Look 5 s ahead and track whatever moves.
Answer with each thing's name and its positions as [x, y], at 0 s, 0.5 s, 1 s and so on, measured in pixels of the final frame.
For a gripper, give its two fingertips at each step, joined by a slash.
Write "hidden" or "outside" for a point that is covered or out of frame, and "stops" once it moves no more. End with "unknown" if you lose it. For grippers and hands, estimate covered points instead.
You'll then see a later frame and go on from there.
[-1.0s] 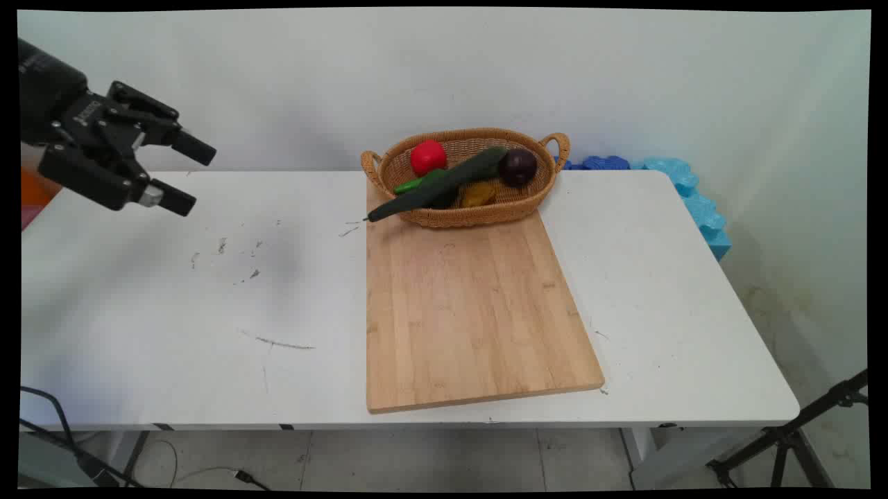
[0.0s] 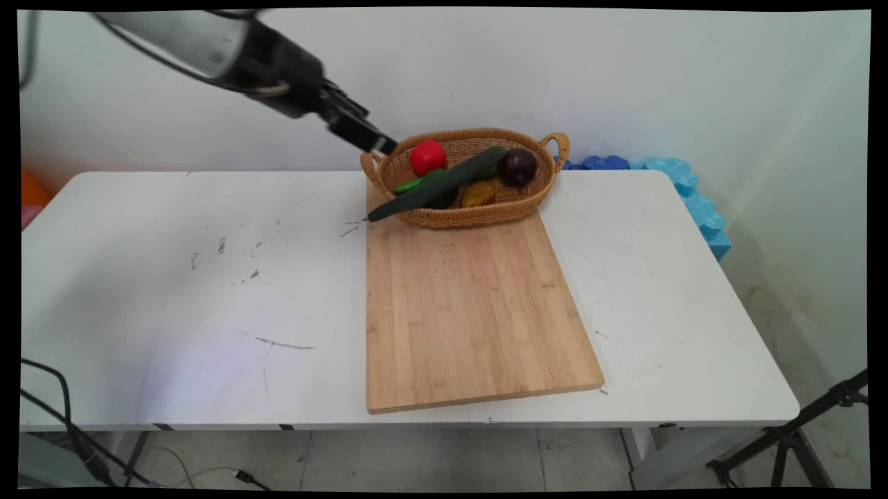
dark green cucumber: [438, 184] [438, 184] [438, 184] [438, 184] [439, 184] [442, 180] [437, 160] [415, 154] [403, 194] [405, 227] [420, 239]
black robot gripper: [391, 148]/[379, 144] [439, 164]/[427, 153] [460, 182]/[447, 166] [464, 187]/[453, 171] [462, 187]/[453, 173] [460, 179]/[453, 166] [454, 160]/[447, 146] [427, 158]/[422, 143] [412, 200]/[409, 186] [419, 235]/[417, 220] [434, 247]/[432, 231]

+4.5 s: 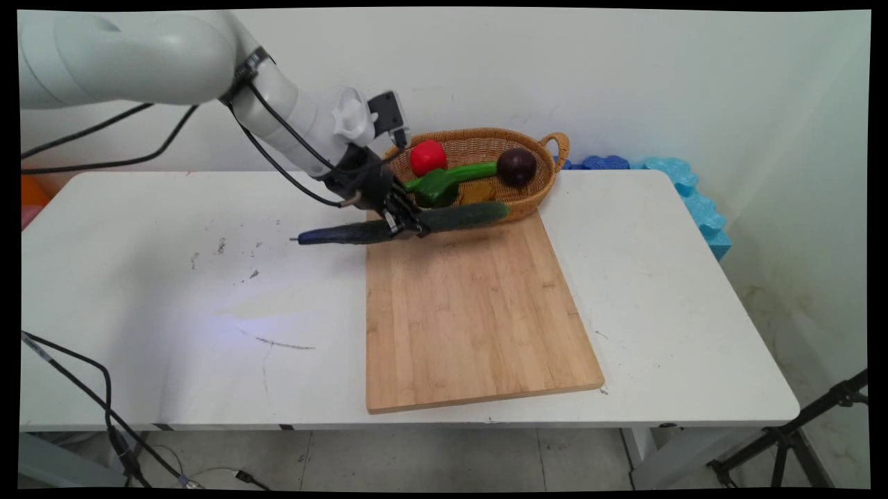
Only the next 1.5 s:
dark green cucumber: [404, 226] [419, 238] [435, 251] [441, 259]
black robot gripper: [418, 234]/[416, 219] [433, 247]/[431, 231] [449, 259]/[445, 242] [457, 271]/[450, 248]

